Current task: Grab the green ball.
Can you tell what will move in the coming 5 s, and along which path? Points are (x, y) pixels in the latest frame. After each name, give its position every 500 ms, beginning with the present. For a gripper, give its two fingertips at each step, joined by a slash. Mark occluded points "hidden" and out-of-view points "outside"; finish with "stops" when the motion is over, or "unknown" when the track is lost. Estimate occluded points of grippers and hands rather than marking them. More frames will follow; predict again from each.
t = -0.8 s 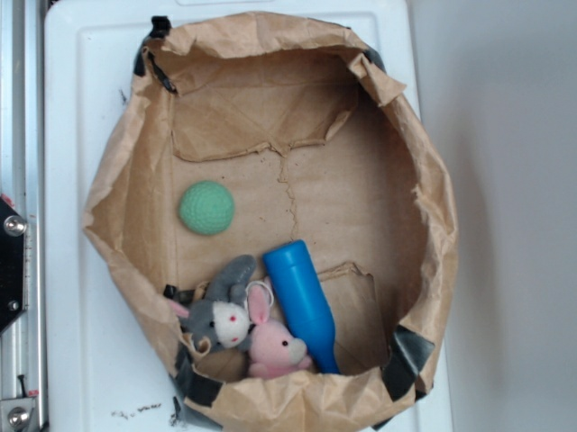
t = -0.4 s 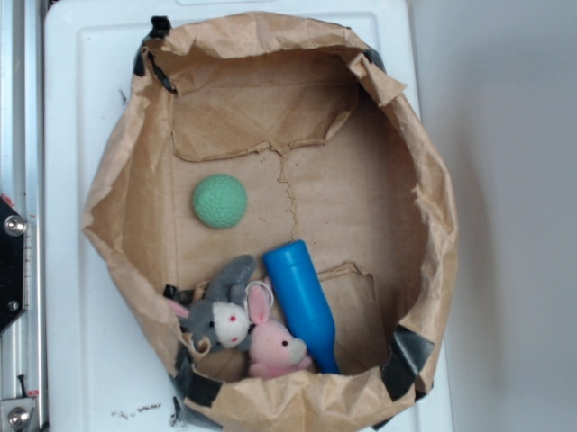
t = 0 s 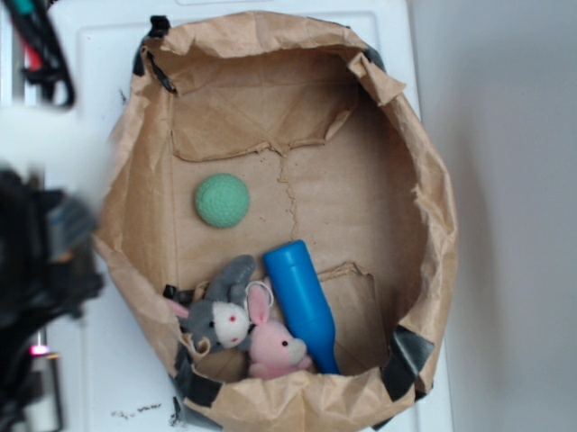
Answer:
green ball: (223, 200) (223, 200) (223, 200) (223, 200) (223, 200) (223, 200) (223, 200) (223, 200) (223, 206) (215, 211) (218, 205)
black robot gripper: outside outside (114, 235)/(198, 322) (163, 205)/(248, 289) (212, 175)/(298, 257) (191, 129)/(280, 211) (184, 114)/(271, 196) (185, 133)/(261, 206) (191, 163)/(247, 230) (189, 180)/(226, 241) (194, 178)/(231, 229)

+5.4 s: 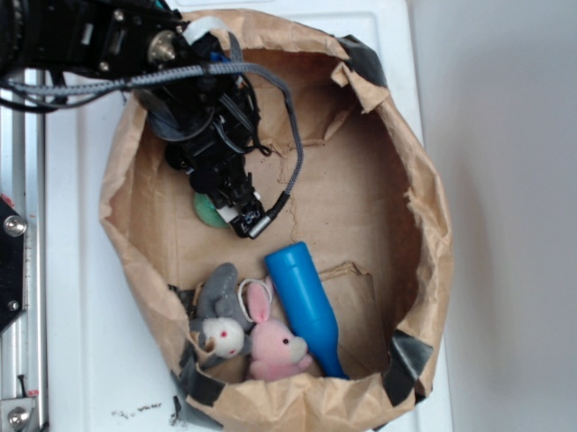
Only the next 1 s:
green ball: (220, 201) (205, 192) (233, 153)
black robot gripper: (198, 176)/(234, 220) (183, 168)/(222, 211) (207, 130)/(258, 168)

